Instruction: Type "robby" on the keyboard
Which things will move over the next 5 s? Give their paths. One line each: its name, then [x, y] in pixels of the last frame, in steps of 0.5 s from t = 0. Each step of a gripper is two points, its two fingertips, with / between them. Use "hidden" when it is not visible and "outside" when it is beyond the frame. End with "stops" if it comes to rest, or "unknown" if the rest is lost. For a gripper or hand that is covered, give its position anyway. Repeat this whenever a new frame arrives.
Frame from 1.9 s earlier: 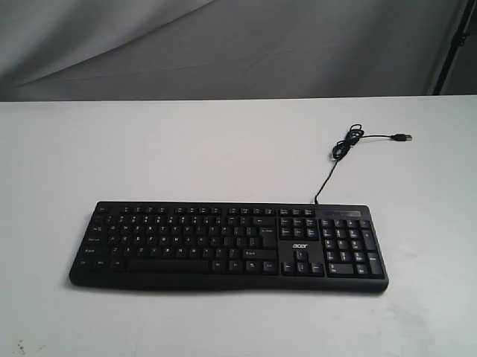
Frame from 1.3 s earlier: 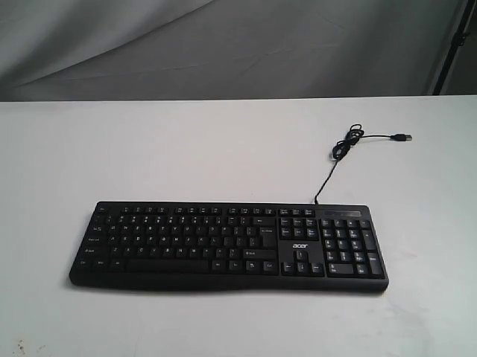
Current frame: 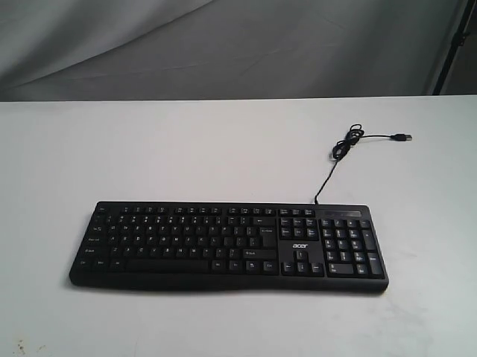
robot's right gripper: outside outside outside [227, 94]/[227, 94] [167, 181]/[167, 181] [160, 208]/[160, 208] [138, 205]/[138, 205] [138, 211]/[138, 211] [142, 221]/[142, 221] [143, 223]/[143, 223] [144, 226]/[144, 226]

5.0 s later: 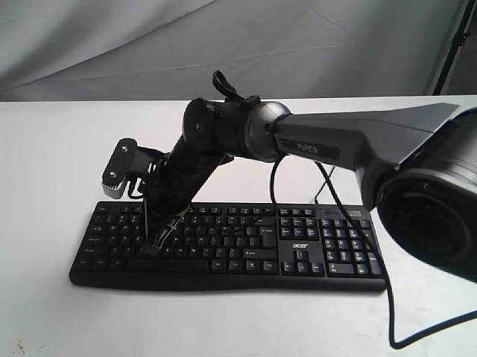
robot's right gripper: [144, 226]/[144, 226] [142, 217]/[142, 217] [190, 216]/[190, 216] [202, 213]/[202, 213] [207, 217]/[207, 217] [207, 220]/[207, 220] [208, 226]/[208, 226] [205, 216]/[205, 216] [207, 223]/[207, 223] [182, 235]/[182, 235] [158, 238]/[158, 238]

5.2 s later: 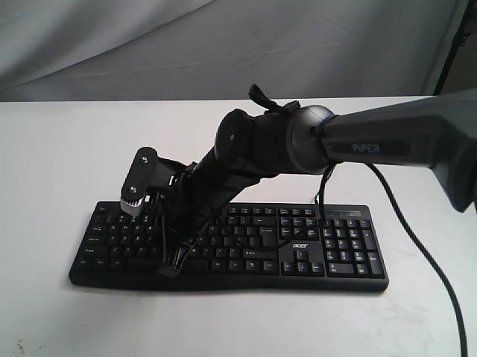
robot's right gripper: [155, 238]/[155, 238] [158, 247]/[158, 247] [159, 248]/[159, 248] [156, 233]/[156, 233] [159, 240]/[159, 240] [160, 249]/[160, 249] [160, 227]/[160, 227] [162, 215]/[162, 215] [168, 223]/[168, 223] [168, 226]/[168, 226] [158, 168]/[158, 168]

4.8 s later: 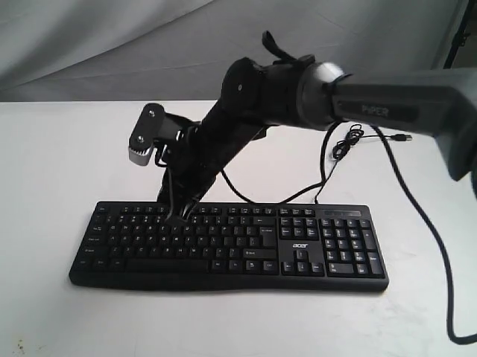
robot's right gripper: [161, 199]/[161, 199] [217, 133]/[217, 133] [271, 74]/[271, 74] outside outside outside outside outside outside outside outside

